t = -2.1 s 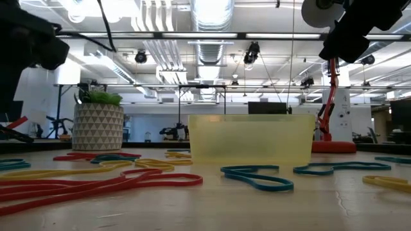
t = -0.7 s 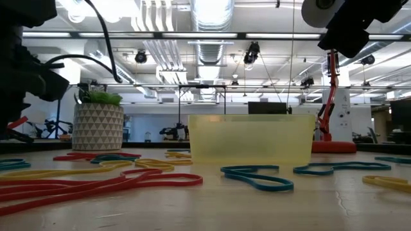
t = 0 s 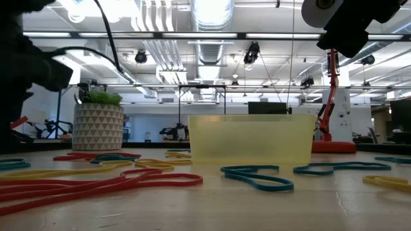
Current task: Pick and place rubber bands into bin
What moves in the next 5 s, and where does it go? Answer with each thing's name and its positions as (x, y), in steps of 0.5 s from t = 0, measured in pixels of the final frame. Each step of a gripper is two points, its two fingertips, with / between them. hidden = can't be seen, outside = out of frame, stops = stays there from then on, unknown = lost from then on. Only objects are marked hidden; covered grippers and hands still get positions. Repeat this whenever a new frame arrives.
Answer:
dark rubber band: hidden hidden (180, 82) (221, 106) (236, 114) hidden hidden hidden hidden hidden hidden
robot's left gripper: outside (114, 73)/(114, 73) (195, 73)/(195, 73) (231, 100)/(231, 100) (233, 95)/(236, 92) (223, 47)/(224, 41) (195, 17)/(195, 9) (188, 12)/(188, 4) (189, 8)/outside (189, 9)/(189, 1) (189, 11)/(189, 3)
robot's right gripper: (325, 33)/(319, 47) (322, 29)/(316, 43) (317, 20)/(312, 35) (316, 20)/(313, 35) (333, 28)/(329, 43) outside outside outside outside outside (409, 170)/(397, 167)

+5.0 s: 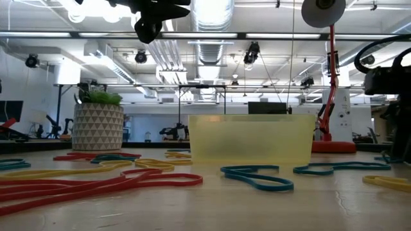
blue rubber band: (398, 158) (393, 148) (388, 137) (349, 76) (286, 62) (254, 107) hidden hidden hidden hidden hidden
robot's left gripper: (189, 11)/(189, 3) (189, 11)/(189, 3) (189, 11)/(189, 3) (189, 11)/(189, 3) (190, 6)/outside (191, 5)/outside (191, 5)/outside (182, 33)/(182, 27) (168, 95)/(168, 94) (178, 122)/(178, 123) (181, 129)/(180, 129)
robot's right gripper: (409, 170)/(397, 167) (401, 169)/(401, 169) (386, 141)/(386, 141) (337, 64)/(337, 64) (283, 48)/(283, 48) (250, 95)/(250, 95) (250, 110)/(251, 111) (253, 77)/(256, 83) outside/(295, 9) outside/(335, 2) outside/(351, 18)

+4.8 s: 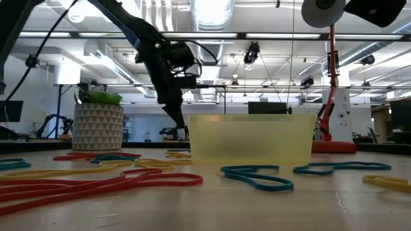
blue rubber band: (181, 151) (181, 151) (181, 151) (181, 151) (181, 151) (181, 151) (181, 151) (181, 151) (182, 149) (183, 139) (182, 141)
robot's left gripper: (182, 124)/(182, 124) (184, 127)/(183, 127) (181, 126)/(180, 128) (179, 134)/(178, 135) (184, 138)/(185, 138) (178, 148)/(180, 148) (177, 148)/(180, 149) (178, 150)/(180, 150) (178, 149)/(178, 149) (180, 121)/(180, 121) (182, 83)/(182, 83)
robot's right gripper: outside/(347, 12) outside/(348, 21) outside/(343, 20) outside/(342, 21) outside/(342, 21) (349, 1)/(342, 22) (348, 3)/(343, 20) stops

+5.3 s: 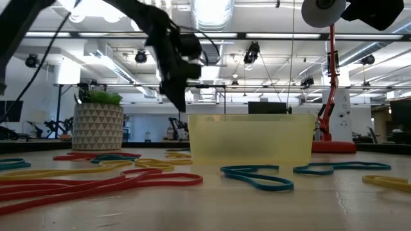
blue rubber band: (180, 150) (180, 150) (180, 150) (180, 150) (180, 150) (180, 150) (182, 146) (185, 129) (186, 95) (199, 73) (222, 72)
robot's left gripper: (183, 112)/(183, 112) (185, 136)/(186, 136) (183, 143)/(182, 144) (180, 150)/(181, 151) (185, 150)/(185, 150) (179, 153)/(179, 153) (178, 143)/(178, 143) (184, 111)/(184, 111) (184, 70)/(184, 70) (198, 45)/(198, 45) (226, 45)/(226, 45)
robot's right gripper: (349, 6)/(343, 19) (349, 6)/(344, 19) (348, 7)/(344, 19) (348, 9)/(344, 19) (344, 11)/(342, 20) (344, 11)/(342, 20) (344, 11)/(342, 20) (344, 12)/(342, 20) (344, 13)/(342, 20) (341, 13)/(339, 20) (338, 12)/(336, 18)

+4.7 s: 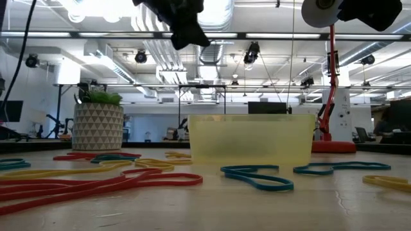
robot's left gripper: (210, 43)/(210, 43) (232, 56)/(232, 56) (235, 77)/(236, 76) (230, 60)/(231, 53) (209, 14)/(207, 3) (169, 24)/(167, 15) (157, 42)/(157, 32) (159, 45)/(158, 36) (157, 49)/(157, 40) (157, 48)/(157, 39) (160, 45)/(160, 35)
robot's right gripper: (341, 13)/(339, 19) (338, 12)/(336, 18) (337, 11)/(335, 17) (353, 13)/(350, 21) (387, 53)/(382, 60) (400, 81)/(395, 87) (405, 135)/(397, 139) (378, 151)/(376, 155) (366, 151)/(368, 154) (372, 172)/(374, 173) (375, 175)/(378, 175)

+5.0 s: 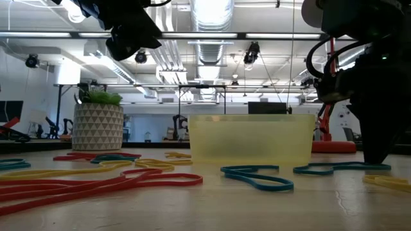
blue rubber band: (342, 168) (342, 168) (342, 168) (345, 168) (354, 161) (366, 145) (363, 132) (341, 156) (342, 160) stops
robot's left gripper: (160, 45)/(160, 35) (162, 41)/(162, 31) (162, 42)/(162, 32) (162, 41)/(162, 32) (162, 41)/(162, 32) (164, 39)/(163, 30) (169, 33)/(169, 23) (173, 27)/(173, 17) stops
robot's right gripper: (375, 175)/(378, 175) (371, 171)/(374, 171) (359, 175)/(358, 173) (362, 179)/(359, 177) (381, 172)/(381, 172) (393, 115)/(393, 115) (349, 41)/(349, 41) (332, 39)/(332, 39) (344, 93)/(339, 96) (342, 124)/(335, 126) (337, 148)/(329, 149)

